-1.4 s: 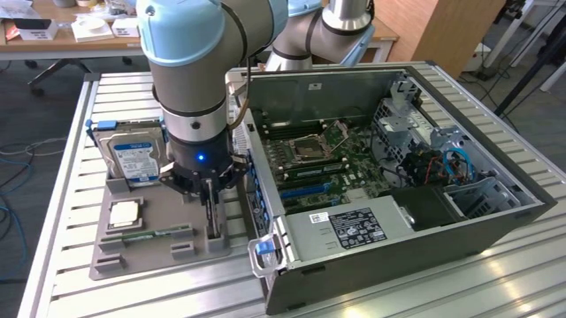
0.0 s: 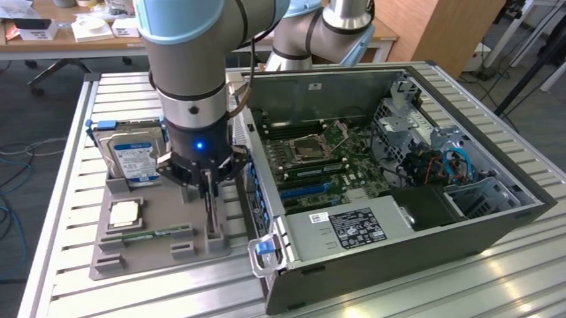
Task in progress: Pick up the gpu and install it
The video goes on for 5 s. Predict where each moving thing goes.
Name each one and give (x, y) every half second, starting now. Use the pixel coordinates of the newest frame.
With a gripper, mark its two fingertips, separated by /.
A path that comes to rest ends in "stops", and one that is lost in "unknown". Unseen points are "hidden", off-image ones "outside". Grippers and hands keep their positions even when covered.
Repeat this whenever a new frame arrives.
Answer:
graphics card: (210, 199) (209, 191) (208, 182) (207, 174) (206, 166) (205, 157) (204, 147) (203, 138) (202, 128) (201, 119) (199, 111)
gripper: (215, 193)/(205, 194) (215, 187)/(205, 189) (215, 182)/(204, 184) (213, 172)/(202, 173) (212, 162)/(201, 163) (212, 154)/(200, 155) (211, 146)/(199, 148) (210, 138)/(198, 139) (209, 129)/(196, 130) (208, 120)/(195, 121) (207, 112)/(194, 114)

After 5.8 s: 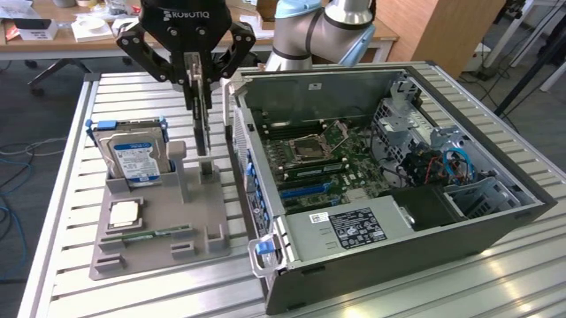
graphics card: (198, 105) (206, 105) (217, 104) (231, 103) (245, 102) (259, 101) (273, 100) (286, 99) (299, 98) (311, 97) (324, 96)
gripper: (207, 106)/(193, 107) (211, 106)/(197, 107) (222, 105)/(209, 106) (236, 103)/(223, 104) (248, 102)/(235, 103) (261, 101)/(248, 102) (275, 100)/(263, 101) (289, 99)/(277, 99) (300, 98)/(289, 98) (311, 97)/(300, 97) (323, 95)/(312, 96)

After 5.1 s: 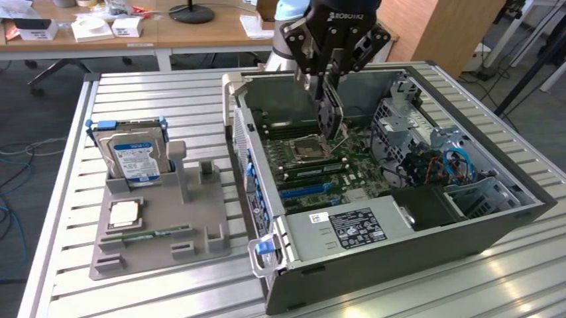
graphics card: (326, 96) (336, 96) (345, 95) (352, 95) (359, 95) (361, 96) (360, 97) (359, 99) (358, 101) stops
gripper: (326, 95)/(314, 96) (335, 94)/(324, 95) (344, 94)/(333, 94) (352, 93)/(342, 94) (360, 92)/(349, 93) (363, 92)/(353, 93) (362, 93)/(352, 94) (361, 98)/(350, 98) (361, 99)/(351, 100) (360, 100)/(350, 101) (359, 104)/(349, 105)

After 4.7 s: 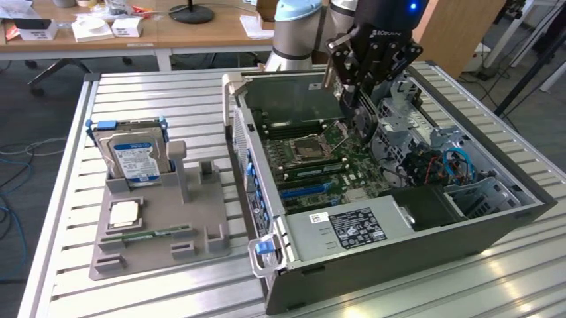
gripper: (360, 102)/(350, 103) (358, 105)/(349, 106) (358, 107)/(348, 108) (358, 107)/(349, 109) (362, 107)/(352, 109) (362, 111)/(352, 112) stops

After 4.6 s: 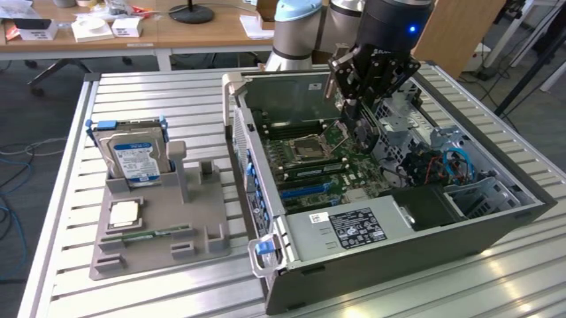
graphics card: (358, 113) (356, 112) (354, 112) (352, 111) (350, 111) (348, 111) (347, 111) (345, 112) (344, 112) stops

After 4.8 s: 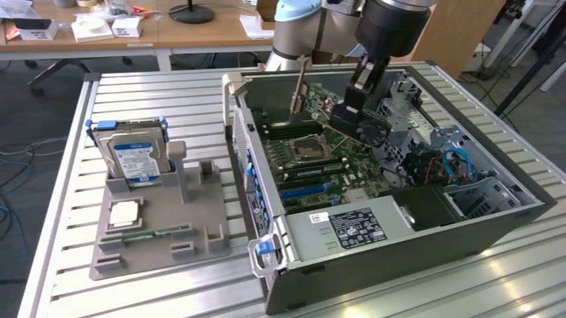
graphics card: (341, 113) (340, 114) (339, 116) (337, 117) (337, 118) (336, 119) (335, 120) stops

